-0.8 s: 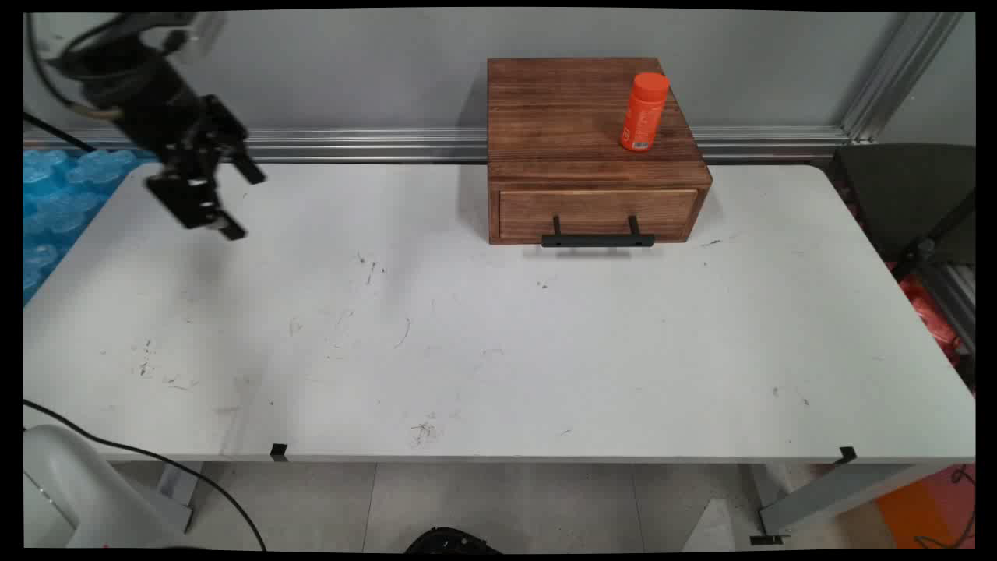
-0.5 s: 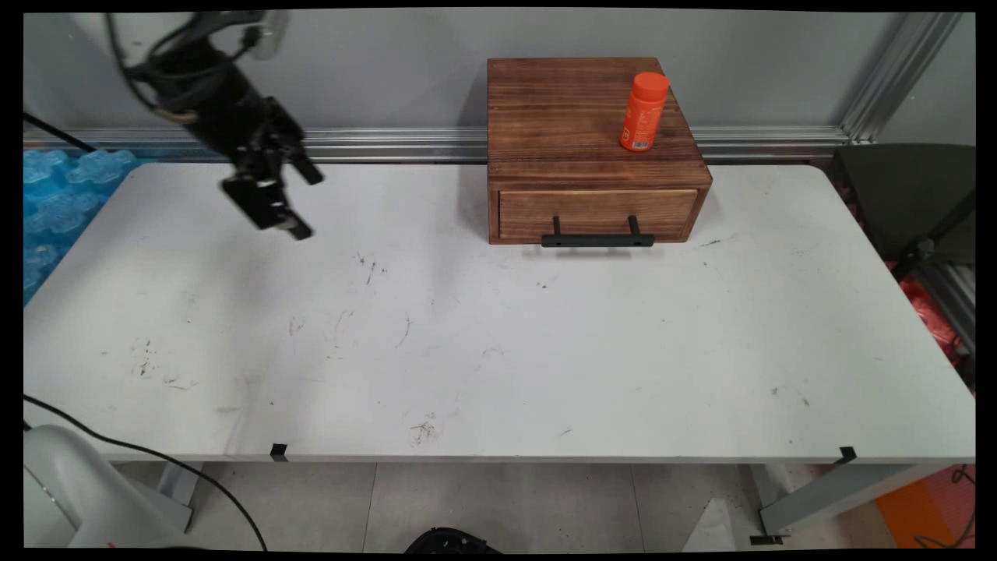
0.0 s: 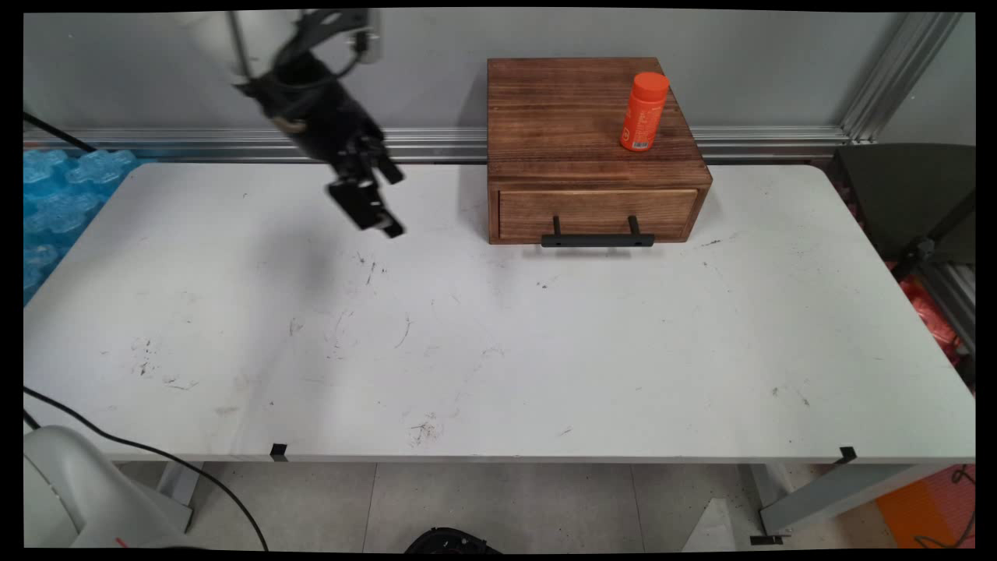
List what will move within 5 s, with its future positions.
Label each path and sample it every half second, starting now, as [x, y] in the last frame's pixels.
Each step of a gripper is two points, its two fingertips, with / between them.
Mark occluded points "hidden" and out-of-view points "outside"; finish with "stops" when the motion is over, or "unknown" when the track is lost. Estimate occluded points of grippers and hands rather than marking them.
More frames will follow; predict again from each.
wooden drawer with black handle: [587, 161] [587, 161] [587, 161] [587, 161] [587, 161] [587, 161] [589, 167] [591, 177] [595, 194] [600, 217] [604, 242]
black robot gripper: [396, 232]/[396, 178] [480, 234]/[472, 182] [519, 244]/[507, 192] [555, 254]/[540, 202] [587, 265]/[570, 213] [597, 280]/[580, 228] [601, 295]/[584, 242] [605, 314]/[588, 259] [608, 343]/[591, 284] [611, 381]/[592, 317] [611, 422]/[592, 351]

